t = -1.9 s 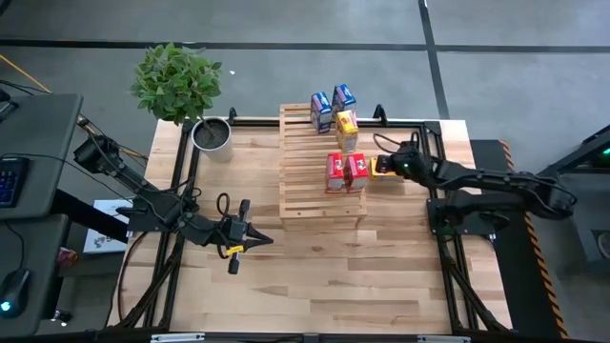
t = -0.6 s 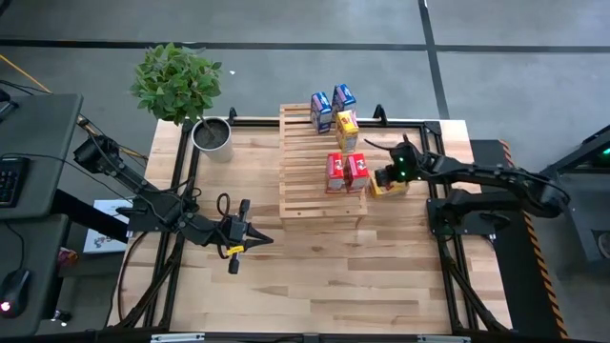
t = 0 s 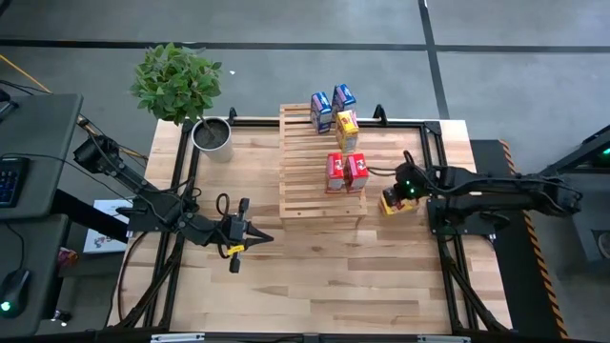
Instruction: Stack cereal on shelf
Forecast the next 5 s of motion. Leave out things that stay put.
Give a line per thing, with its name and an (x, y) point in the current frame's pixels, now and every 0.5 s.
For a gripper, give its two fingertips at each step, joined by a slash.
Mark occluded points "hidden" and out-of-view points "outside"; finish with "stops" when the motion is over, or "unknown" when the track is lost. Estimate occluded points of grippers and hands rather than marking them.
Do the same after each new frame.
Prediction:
yellow cereal box: (398, 202) (399, 223) (395, 238) (394, 241) (393, 240) (364, 253) (357, 257) (356, 257) (356, 257) (363, 254) (369, 251)
robot's right gripper: (391, 192)/(391, 192) (390, 213)/(390, 213) (378, 236)/(378, 236) (402, 230)/(402, 230) (421, 225)/(421, 225) (390, 251)/(390, 251) (375, 265)/(375, 265) (372, 259)/(372, 259) (372, 259)/(372, 259) (376, 259)/(376, 259) (380, 260)/(380, 260)

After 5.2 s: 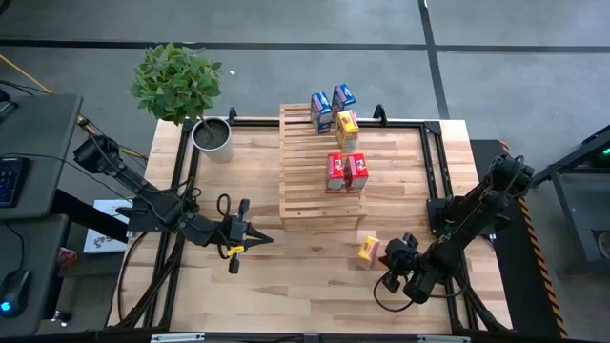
yellow cereal box: (370, 251) (370, 252) (371, 252) (371, 252) (371, 253) (370, 253) (370, 253) hidden hidden hidden (305, 199)
robot's left gripper: (273, 241)/(273, 241) (273, 241)/(273, 241) (273, 241)/(273, 241) (270, 248)/(270, 248) (266, 253)/(266, 253) (267, 253)/(267, 253) (267, 253)/(267, 253) (266, 253)/(266, 253) (266, 253)/(266, 253) (258, 247)/(258, 247) (254, 236)/(254, 236)
robot's right gripper: (379, 260)/(379, 260) (386, 267)/(386, 267) (398, 259)/(400, 258) (363, 243)/(378, 246) (375, 248)/(393, 252) (370, 244)/(389, 248) (366, 242)/(384, 246) (366, 246)/(385, 249) (366, 250)/(384, 251) (368, 264)/(375, 261) (313, 213)/(317, 205)

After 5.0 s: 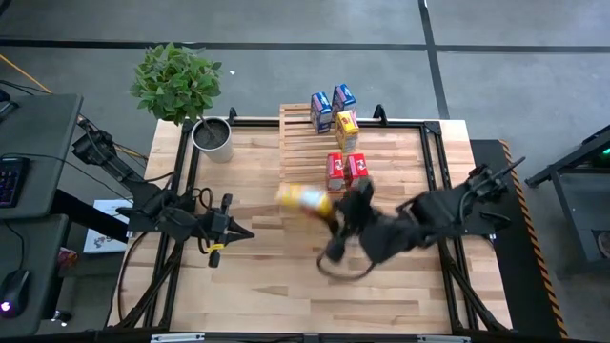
yellow cereal box: (305, 199) (313, 122) (327, 130) (330, 134) (333, 136) (336, 139) (340, 144) stops
robot's right gripper: (313, 213)/(317, 205) (318, 126)/(324, 123) (334, 129)/(340, 126) (333, 131)/(339, 128) (332, 131)/(338, 128) (331, 131)/(341, 127) (327, 128)/(340, 122) (331, 129)/(339, 124) (341, 161)/(341, 161) (342, 157)/(342, 157) (345, 149)/(345, 149)

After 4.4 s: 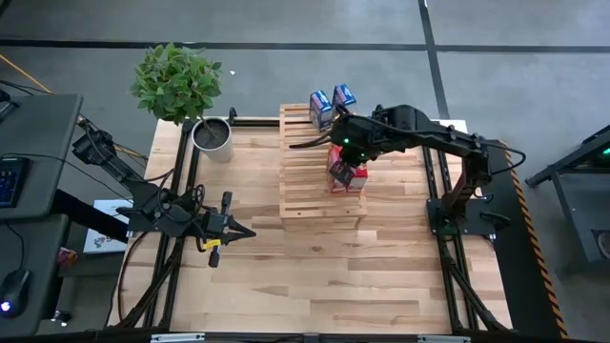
robot's left gripper: (256, 235)/(256, 235) (256, 235)/(256, 235) (256, 235)/(256, 235) (256, 235)/(256, 235) (256, 235)/(256, 235) (256, 235)/(256, 235) (256, 235)/(256, 235) (256, 235)/(256, 235) (256, 235)/(256, 235) (259, 222)/(259, 222) (269, 198)/(269, 198)
robot's right gripper: (342, 155)/(342, 155) (340, 156)/(340, 156) (352, 146)/(352, 146) (349, 148)/(349, 148) (344, 146)/(344, 146) (339, 147)/(339, 147) (338, 144)/(338, 144) (338, 145)/(338, 145) (338, 147)/(338, 147) (354, 136)/(354, 136) (375, 151)/(375, 151)

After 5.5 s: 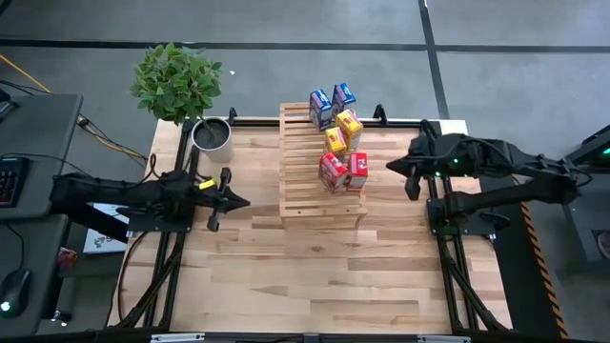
robot's left gripper: (250, 204)/(250, 204) (245, 206)/(245, 206) (246, 200)/(246, 200) (246, 200)/(246, 200) (246, 200)/(246, 200) (246, 200)/(246, 200) (246, 200)/(246, 200) (246, 200)/(246, 200) (241, 198)/(241, 198) (235, 194)/(235, 194) (240, 203)/(240, 203)
robot's right gripper: (385, 165)/(385, 165) (382, 192)/(382, 192) (386, 208)/(386, 208) (386, 219)/(386, 219) stops

